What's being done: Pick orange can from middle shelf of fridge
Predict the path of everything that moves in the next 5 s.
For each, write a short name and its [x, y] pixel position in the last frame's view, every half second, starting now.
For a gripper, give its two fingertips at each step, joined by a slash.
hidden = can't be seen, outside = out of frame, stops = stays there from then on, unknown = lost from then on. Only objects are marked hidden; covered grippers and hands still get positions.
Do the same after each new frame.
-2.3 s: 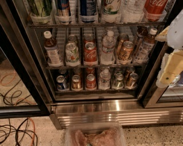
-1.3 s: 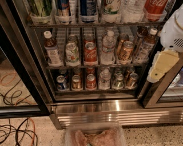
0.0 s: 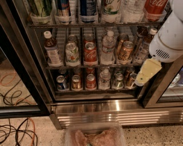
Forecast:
robot gripper with yellow fingers: [138, 84]/[144, 55] [130, 91]/[137, 64] [122, 98]/[130, 74] [122, 97]/[130, 75] [116, 96]/[126, 76] [115, 92]/[129, 76] [115, 90]/[130, 76] [112, 87]/[130, 79] [113, 82]/[131, 78] [115, 76]/[134, 76] [118, 72]/[136, 72]

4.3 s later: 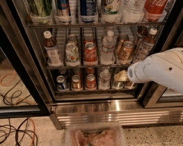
robot gripper with yellow fingers: [114, 78]/[133, 77] [117, 73]/[136, 73] [119, 69]/[138, 70] [118, 65]/[136, 66] [117, 63]/[135, 64] [116, 61]/[134, 62] [116, 58]/[134, 59] [116, 55]/[134, 57] [116, 53]/[134, 55] [116, 52]/[134, 54] [116, 51]/[133, 53]

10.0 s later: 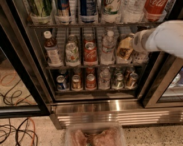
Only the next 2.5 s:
orange soda can: [127, 46] [129, 50] [131, 59] [128, 70] [119, 78] [113, 84]
robot gripper with yellow fingers: [120, 45]/[135, 47] [122, 47]/[138, 50] [122, 55]/[139, 59] [120, 66]/[136, 70] [111, 74]/[127, 79] [105, 79]/[121, 85]

